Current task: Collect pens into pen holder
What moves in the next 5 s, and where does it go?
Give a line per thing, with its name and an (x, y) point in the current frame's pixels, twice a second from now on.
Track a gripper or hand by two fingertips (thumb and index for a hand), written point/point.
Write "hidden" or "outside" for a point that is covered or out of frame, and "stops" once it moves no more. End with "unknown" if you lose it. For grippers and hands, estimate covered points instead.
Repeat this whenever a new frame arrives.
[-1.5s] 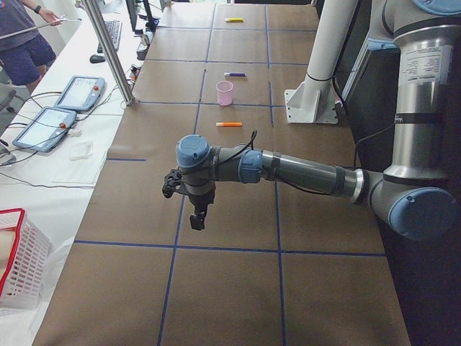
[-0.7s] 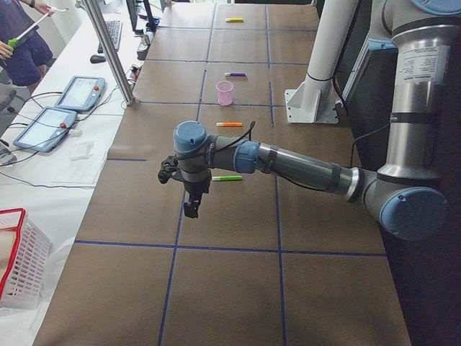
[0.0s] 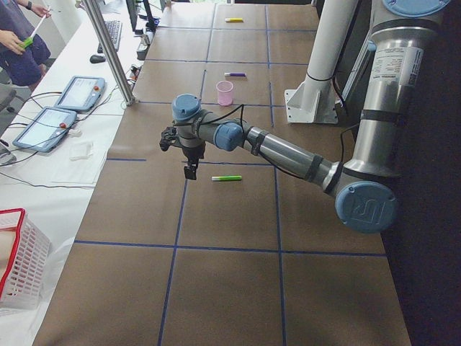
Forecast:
green pen: (226, 178) (226, 178) (226, 178) (226, 178) (226, 178) (226, 178) (226, 178) (220, 157) (210, 126) (207, 97) (213, 91)
green-handled reacher stick: (36, 30) (41, 30) (46, 30) (42, 36) (39, 51) (35, 56) (29, 39) (30, 39) (35, 47) (42, 45) (42, 45)
hand on the left: (23, 43)/(24, 50) (16, 51)/(16, 56) (8, 59)/(8, 63) outside outside outside outside outside outside outside outside
hand on the right: (48, 11)/(48, 17) (48, 16)/(48, 21) (48, 21)/(49, 26) (47, 33)/(46, 39) (42, 45)/(42, 51) (39, 52)/(40, 58) (41, 50)/(42, 56) (41, 49)/(42, 54) (39, 47)/(41, 52) (40, 40)/(43, 45) (41, 41)/(44, 46)
robot's left gripper: (194, 179)/(201, 160) (208, 179)/(209, 162) (213, 183)/(214, 167) (217, 185)/(218, 169) (218, 183)/(218, 174) (219, 183)/(219, 175) (219, 181)/(219, 177) (216, 172)/(216, 169) (201, 133)/(202, 130) (198, 94)/(199, 91) (202, 77)/(203, 74)

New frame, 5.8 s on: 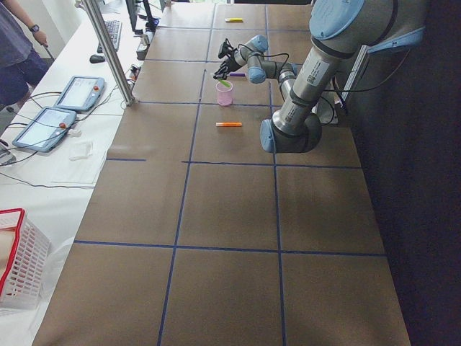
green pen: (222, 81) (224, 88) (225, 93) stops
yellow pen: (234, 19) (234, 19) (234, 19) (234, 19) (234, 19) (234, 19) (234, 19) (234, 19) (233, 19) (229, 17) (221, 14)
green-handled reacher stick: (43, 45) (40, 43) (37, 42) hidden hidden hidden (29, 60) (36, 48) (39, 40) (37, 39) (30, 45)
hand on the left: outside outside outside outside outside outside (26, 63)/(23, 71) (35, 52)/(36, 59) (42, 44)/(45, 52) outside outside
hand on the right: (43, 43)/(46, 47) (40, 45)/(43, 49) (38, 47)/(40, 52) (36, 48)/(39, 54) (35, 50)/(37, 55) (35, 43)/(37, 48) (35, 35)/(37, 40) (37, 25)/(38, 30) (38, 22)/(39, 28) (38, 32)/(38, 39) (38, 36)/(37, 43)
robot's left gripper: (214, 78)/(215, 76) (216, 80)/(218, 74) (216, 82)/(220, 70) (217, 100)/(222, 89) (213, 113)/(220, 101) stops
robot's right gripper: outside outside outside (236, 3)/outside (232, 13)/(231, 7) (231, 17)/(230, 11) (231, 20)/(230, 15) (230, 21)/(230, 17) (230, 21)/(230, 18) (228, 20)/(227, 19) (216, 14)/(215, 13)

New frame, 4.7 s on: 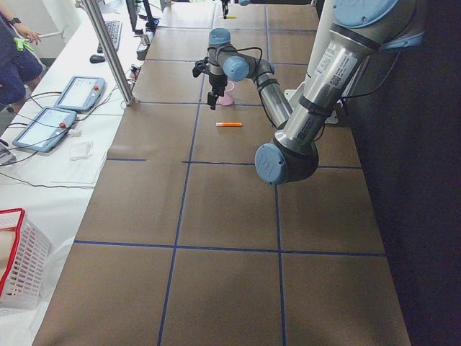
yellow pen: (228, 17) (218, 13) (210, 16) (203, 30) hidden hidden hidden hidden hidden (226, 91) hidden
green-handled reacher stick: (36, 39) (27, 48) (22, 55) hidden hidden hidden hidden (14, 17) hidden hidden hidden
hand on the left: outside outside (8, 66)/(7, 72) (6, 38)/(6, 44) outside outside outside (7, 9)/(4, 15) outside outside outside
robot's left gripper: (214, 110)/(222, 98) (213, 110)/(221, 98) (213, 110)/(221, 98) (213, 111)/(221, 99) (212, 113)/(219, 101) (209, 116)/(217, 104) (209, 117)/(216, 105) (209, 117)/(216, 105) (209, 117)/(216, 105) (210, 117)/(216, 105) (215, 119)/(219, 107)
robot's right gripper: (224, 18)/(224, 17) (213, 12)/(212, 11) (204, 13)/(203, 13) (197, 28)/(196, 27) (198, 49)/(198, 48) (207, 63)/(207, 62) (215, 71)/(215, 70) (221, 77)/(220, 75) (221, 80)/(221, 75) (222, 79)/(222, 71) (215, 63)/(215, 55)

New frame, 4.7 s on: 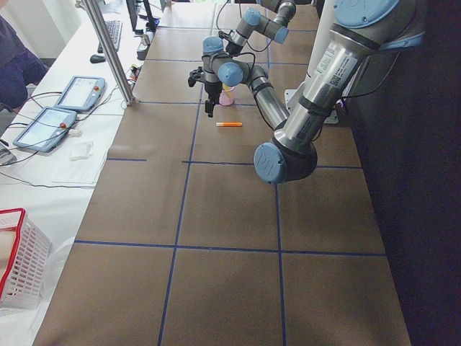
orange pen: (229, 125) (229, 125) (229, 125) (229, 125) (229, 125) (229, 124) (229, 123) (228, 122) (221, 105) (213, 84) (214, 73)
green-handled reacher stick: hidden hidden hidden (18, 14) (29, 36) (34, 44) (35, 46) (36, 47) (39, 46) (42, 45) hidden
hand on the left: outside outside outside outside (30, 61)/(27, 68) outside outside outside outside (8, 76)/(6, 80) (16, 66)/(12, 70)
hand on the right: outside outside outside (45, 3)/(42, 9) (35, 9)/(34, 15) (32, 17)/(32, 23) (32, 26)/(33, 32) (32, 36)/(34, 41) (34, 35)/(36, 40) (35, 30)/(37, 35) outside
robot's left gripper: (211, 117)/(217, 105) (217, 121)/(219, 109) (220, 126)/(222, 115) (222, 128)/(223, 119) (222, 128)/(223, 121) (223, 127)/(223, 124) (224, 128)/(224, 124) (224, 126)/(225, 124) (215, 108)/(215, 106) (207, 79)/(207, 76) (209, 74)/(208, 72)
robot's right gripper: (220, 76)/(220, 68) (212, 55)/(212, 47) (210, 39)/(209, 31) stops

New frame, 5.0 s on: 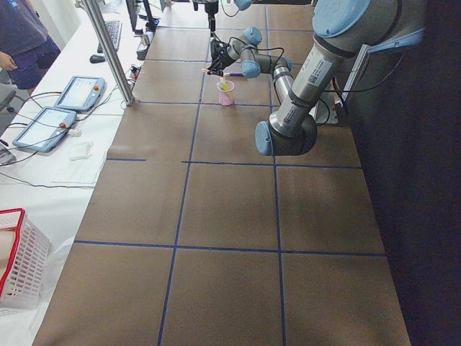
orange pen: (214, 73) (217, 76) (221, 79) (224, 83) (225, 90) (226, 94) stops
green-handled reacher stick: hidden hidden hidden (46, 29) (49, 33) (52, 36) (55, 35) (51, 33) (48, 30) (46, 32) (45, 33)
hand on the right: outside outside outside (52, 37)/(53, 43) (54, 36)/(55, 42) (56, 36)/(55, 42) (57, 36)/(57, 42) (59, 36)/(60, 41) (61, 35)/(63, 40) (58, 36)/(60, 42) (56, 38)/(58, 44)
robot's left gripper: (209, 74)/(208, 72) (213, 79)/(213, 77) (218, 83)/(218, 80) (219, 83)/(219, 79) (220, 85)/(221, 71) (214, 99)/(217, 86) (211, 110)/(217, 97) stops
robot's right gripper: (212, 37)/(210, 29) (212, 37)/(210, 29) (212, 37)/(210, 29) (212, 37)/(210, 30) (213, 39)/(211, 31) (215, 48)/(215, 40) (222, 62)/(222, 54) (230, 71)/(229, 64) (234, 77)/(233, 69) stops

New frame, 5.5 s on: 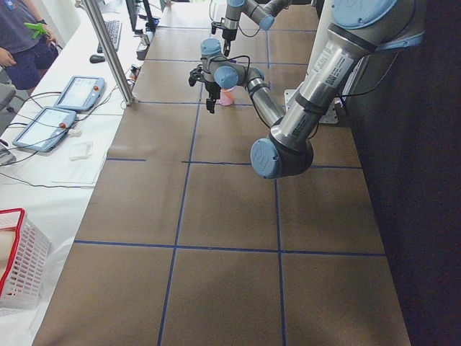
green-handled reacher stick: (43, 35) (45, 35) (46, 36) (48, 33) (49, 30) (48, 30) (48, 30) (44, 31) (35, 31) (25, 32) (19, 32)
hand on the right: (53, 40)/(55, 45) (55, 38)/(57, 44) (57, 37)/(58, 43) (57, 38)/(59, 43) (58, 38)/(60, 44) (57, 37)/(59, 42) (57, 35)/(59, 41) (52, 35)/(53, 41) (38, 37)/(38, 45) (24, 40)/(22, 48) (15, 41)/(12, 50)
robot's left gripper: (213, 113)/(218, 100) (213, 115)/(218, 103) (213, 115)/(218, 102) (213, 115)/(218, 102) (213, 115)/(218, 102) (213, 114)/(219, 101) (212, 115)/(218, 102) (205, 120)/(210, 106) (187, 142)/(195, 128) (181, 185)/(191, 166) (200, 225)/(207, 201)
robot's right gripper: (224, 62)/(224, 60) (215, 59)/(216, 57) (217, 66)/(218, 65) (217, 71)/(218, 70) (217, 74)/(218, 72) (219, 77)/(222, 70) (215, 67)/(219, 60) (211, 44)/(211, 36) (214, 21)/(210, 14) (227, 2)/outside outside

